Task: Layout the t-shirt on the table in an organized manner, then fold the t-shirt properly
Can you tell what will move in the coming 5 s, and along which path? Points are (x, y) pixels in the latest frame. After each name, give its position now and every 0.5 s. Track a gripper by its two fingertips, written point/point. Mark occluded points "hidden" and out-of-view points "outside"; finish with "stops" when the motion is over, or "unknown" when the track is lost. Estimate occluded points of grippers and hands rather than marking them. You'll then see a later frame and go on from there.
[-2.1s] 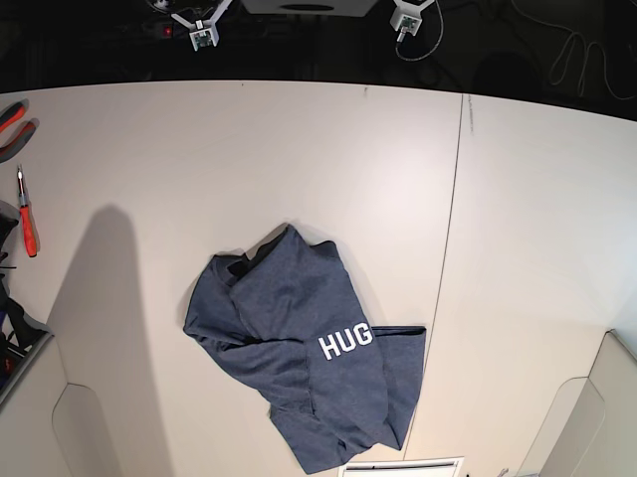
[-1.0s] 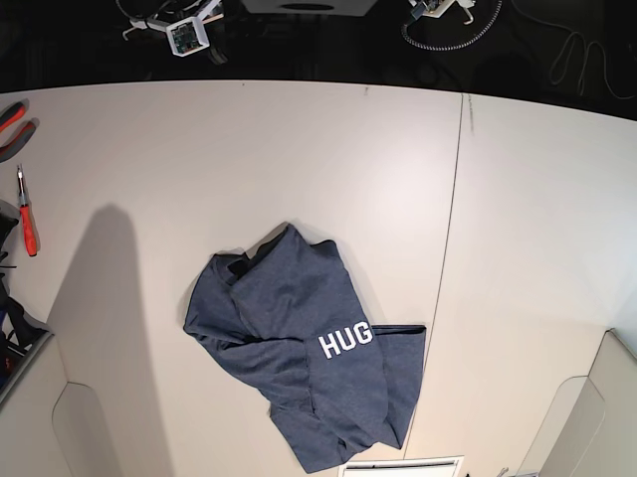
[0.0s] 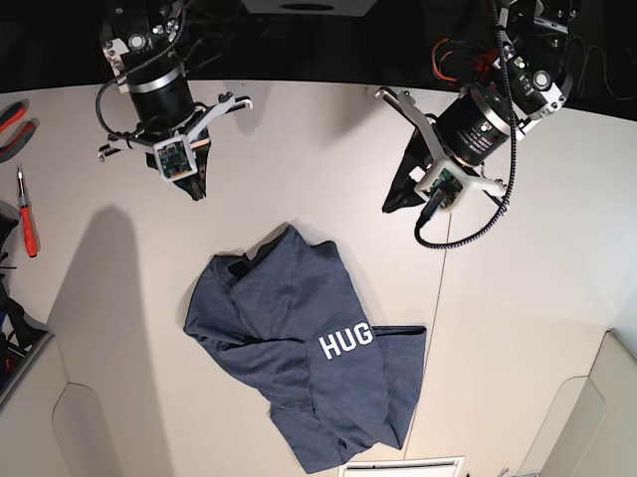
blue t-shirt: (311, 345) (311, 345) (311, 345) (311, 345) (312, 345) (312, 345) (311, 345) (311, 353) (318, 363) (340, 337) (329, 332)
robot's left gripper: (386, 206)/(385, 205) (416, 262)/(400, 250) (418, 259)/(401, 248) (418, 259)/(402, 248) (418, 259)/(402, 248) (418, 259)/(401, 248) (418, 259)/(401, 248) (428, 263)/(411, 254) (516, 280)/(499, 276) (557, 277)/(540, 275) (556, 277)/(539, 275)
robot's right gripper: (203, 191)/(202, 192) (208, 312)/(197, 315) (236, 326)/(204, 337) (173, 327)/(143, 322) (198, 316)/(169, 310) (208, 309)/(180, 302) (209, 328)/(189, 322) (184, 348)/(183, 347) (327, 356)/(326, 357) (401, 323)/(400, 325) (247, 411)/(246, 411)

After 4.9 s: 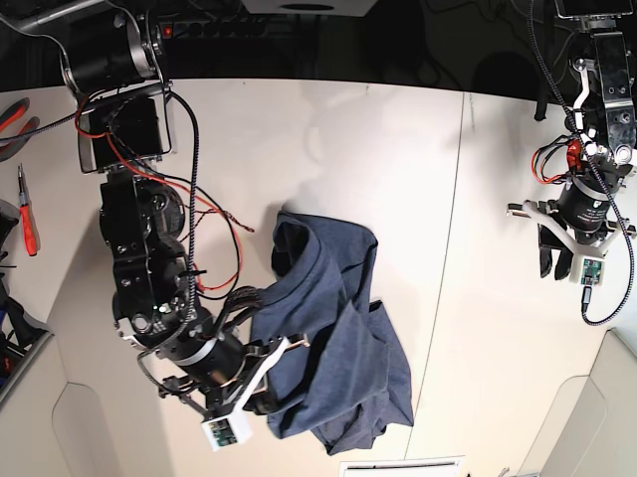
blue t-shirt: (331, 333) (321, 331) (312, 329) (308, 328) stops
robot's left gripper: (557, 277)/(540, 275) (539, 278)/(522, 275) (519, 278)/(503, 273) (449, 272)/(433, 264) (417, 268)/(401, 258) (417, 267)/(402, 258) (417, 267)/(402, 258) (418, 267)/(402, 258) (417, 268)/(402, 258) (425, 272)/(410, 263) (425, 273)/(409, 264)
robot's right gripper: (280, 406)/(278, 407) (186, 381)/(166, 379) (95, 376)/(76, 370) (117, 315)/(117, 315) (256, 278)/(232, 294) (263, 307)/(242, 329) (257, 313)/(237, 334) (285, 317)/(264, 339) (270, 336)/(256, 349) (273, 351)/(272, 351) (267, 450)/(266, 451)

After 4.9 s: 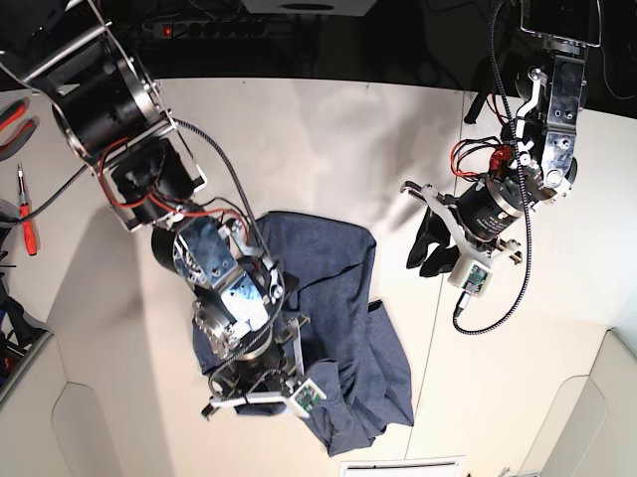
blue t-shirt: (307, 331) (298, 332) (290, 333) (282, 335) (274, 337) (260, 328) (243, 317) (237, 312) stops
robot's left gripper: (425, 272)/(409, 264) (425, 271)/(409, 263) (426, 271)/(410, 262) (428, 274)/(412, 265) (429, 277)/(413, 268) (344, 297)/(316, 273) (307, 320)/(286, 297) (270, 335)/(251, 313) (281, 385)/(262, 362) (284, 362)/(265, 339) (283, 361)/(266, 340)
robot's right gripper: (272, 409)/(271, 410) outside (113, 426)/(113, 426) (285, 279)/(285, 279) (250, 236)/(250, 236) (192, 190)/(192, 190) (202, 179)/(202, 180) stops

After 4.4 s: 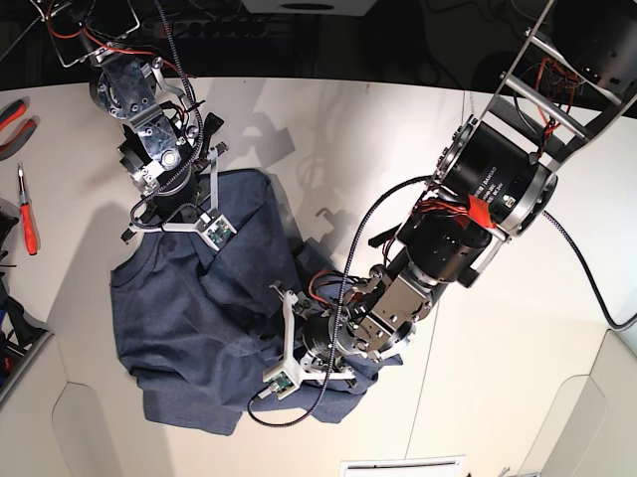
blue t-shirt: (237, 312) (237, 312) (237, 311) (237, 311) (237, 309) (248, 297) (260, 284) (259, 267) (258, 257) stops
robot's left gripper: (284, 362)/(266, 339) (284, 362)/(265, 339) (272, 343)/(271, 342) (282, 324)/(281, 323) (335, 284)/(334, 283) (367, 269)/(366, 268) (383, 209)/(382, 209) (384, 189)/(383, 188) (388, 198)/(376, 188) (410, 221)/(397, 205) (408, 295)/(386, 279)
robot's right gripper: (204, 176)/(203, 176) (204, 176)/(203, 176) (204, 176)/(203, 176) (204, 176)/(204, 176) (204, 176)/(203, 176) (202, 176)/(202, 177) (181, 180)/(181, 180) (173, 195)/(173, 195) (151, 217)/(134, 227) (213, 216)/(195, 225) (267, 197)/(266, 197)

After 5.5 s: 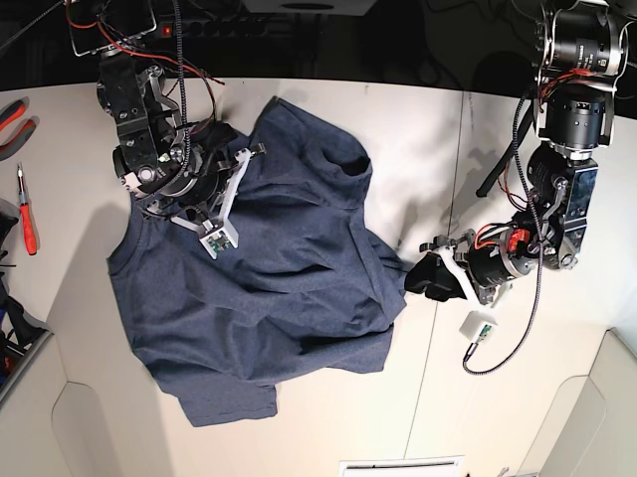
blue t-shirt: (254, 263) (244, 268) (263, 280) (275, 277) (285, 275) (285, 275) (284, 275) (294, 288) (313, 303) (316, 293) (314, 275)
robot's left gripper: (432, 294)/(410, 286) (390, 272)/(379, 269) (456, 314)/(455, 313) (558, 410)/(557, 410) (557, 321)/(529, 309) (494, 240)/(469, 237) (469, 231)/(449, 225) (545, 361)/(544, 360) outside (492, 317)/(490, 316) (436, 176)/(435, 175)
robot's right gripper: (210, 171)/(209, 171) (194, 172)/(193, 172) (191, 171)/(190, 172) (187, 170)/(187, 170) (183, 170)/(182, 171) stops

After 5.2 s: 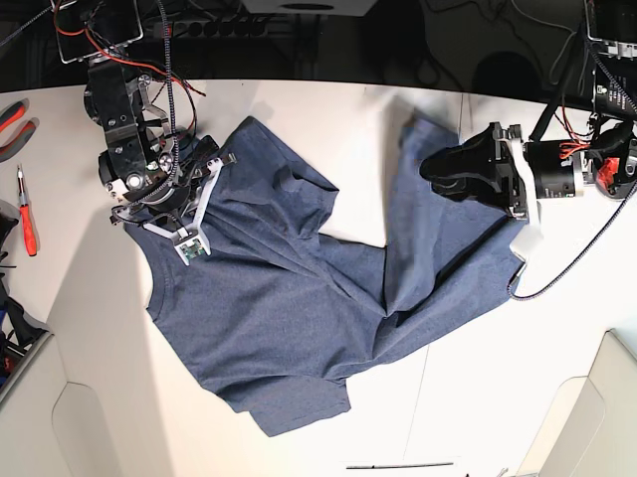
blue t-shirt: (317, 270) (321, 268) (322, 267) (320, 267) (322, 267) (314, 268) (305, 269) (297, 269) (293, 268) (297, 269) (306, 269)
robot's left gripper: (443, 187)/(430, 173) (563, 235)/(541, 233) (539, 213)/(525, 218) (514, 263)/(513, 264) (533, 254)/(515, 258) (495, 256)/(494, 256) (455, 279)/(454, 278) (391, 251)/(369, 237) (457, 297)/(434, 288) (444, 264)/(443, 263) (490, 343)/(489, 342)

